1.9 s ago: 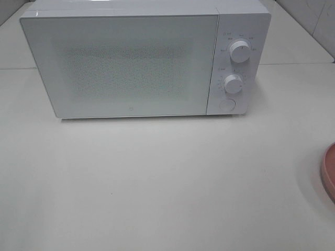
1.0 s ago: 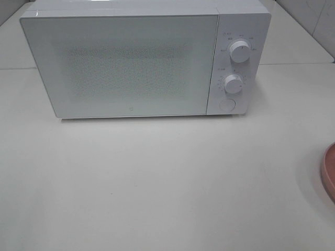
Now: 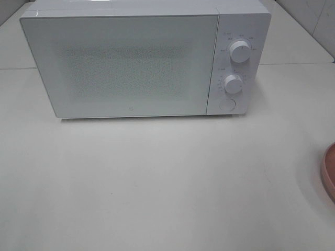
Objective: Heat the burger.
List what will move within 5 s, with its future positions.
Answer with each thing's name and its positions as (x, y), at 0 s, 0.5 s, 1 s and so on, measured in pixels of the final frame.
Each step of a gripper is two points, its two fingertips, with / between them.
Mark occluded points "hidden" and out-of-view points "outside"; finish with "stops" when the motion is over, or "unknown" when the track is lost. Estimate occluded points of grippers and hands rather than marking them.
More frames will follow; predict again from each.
black robot gripper: outside outside (288, 72)/(289, 63) (283, 105)/(284, 97) (296, 132)/(295, 130) (276, 100)/(275, 97) (274, 104)/(273, 99) (261, 114)/(260, 109) (254, 114)/(253, 109) (247, 114)/(246, 109) (236, 114)/(236, 109)

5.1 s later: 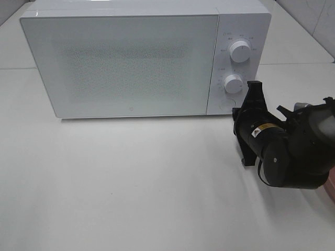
white microwave door: (125, 67) (125, 67) (125, 67) (125, 67) (125, 67) (115, 90) (91, 110) (79, 116) stops
black robot gripper: (234, 114)/(233, 109) (232, 109)/(232, 104) (228, 110)/(228, 105) (227, 107)/(227, 103) (226, 107)/(226, 103) (225, 107)/(225, 102) (225, 107)/(225, 102) (226, 107)/(225, 103) (227, 109)/(226, 105) (226, 112)/(226, 107) (219, 115)/(221, 105)

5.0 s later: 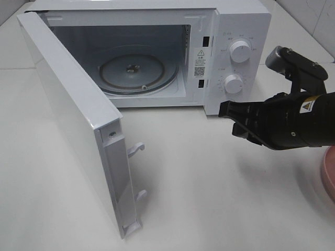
pink plate: (333, 173) (333, 173) (333, 173) (333, 173) (333, 173) (333, 173) (333, 173) (333, 175) (332, 179) (332, 186) (332, 186)
black robot gripper: (219, 115)/(221, 105) (269, 172)/(253, 149) (308, 181)/(289, 166) (293, 188)/(301, 166) (313, 180)/(325, 162) (317, 178)/(329, 160) (307, 186)/(328, 167) (299, 194)/(326, 176) (297, 197)/(326, 180) (310, 196)/(323, 185) (315, 196)/(324, 187)

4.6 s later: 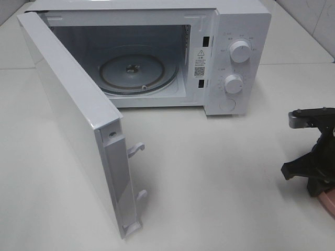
pink plate: (332, 187) (332, 185) (333, 183) hidden hidden hidden hidden (289, 122) (256, 119) (222, 120) (197, 117)
burger: hidden hidden hidden hidden hidden hidden hidden (297, 98) (258, 98) (218, 102) (190, 99)
black robot gripper: (312, 196)/(322, 186) (316, 197)/(325, 187) (320, 197)/(327, 188) (323, 191)/(330, 182) (327, 183)/(332, 175) (331, 175)/(334, 167) (309, 167)/(313, 158) (288, 159)/(291, 149) (270, 149)/(272, 138) (250, 141)/(252, 131) (229, 134)/(231, 124)

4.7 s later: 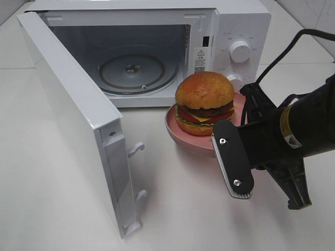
pink plate: (210, 121) (188, 115) (166, 108) (144, 101) (133, 86) (133, 77) (132, 75) (127, 66) (126, 64) (127, 66) (128, 68)
burger: (205, 104) (180, 97) (156, 90) (132, 83) (123, 69) (123, 61) (118, 60) (117, 51) (116, 49) (117, 51) (117, 53)
black robot gripper: (241, 139)/(243, 129) (222, 131)/(224, 121) (202, 123)/(204, 113) (182, 115)/(184, 105) (169, 99)/(171, 90) (163, 89)/(165, 80) (158, 86)/(159, 77) (152, 76)/(153, 68) (150, 74)/(151, 64) (151, 78)/(152, 65) (152, 81)/(153, 65)

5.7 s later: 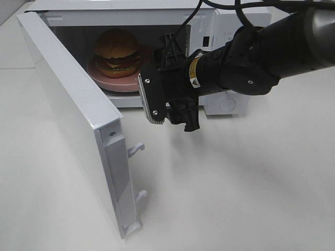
black robot gripper: (165, 98)/(159, 54) (186, 111)/(174, 54) (216, 124)/(214, 52) (228, 121)/(245, 53) (259, 127)/(289, 77) (291, 159)/(325, 115) (309, 185)/(334, 144) outside outside outside outside

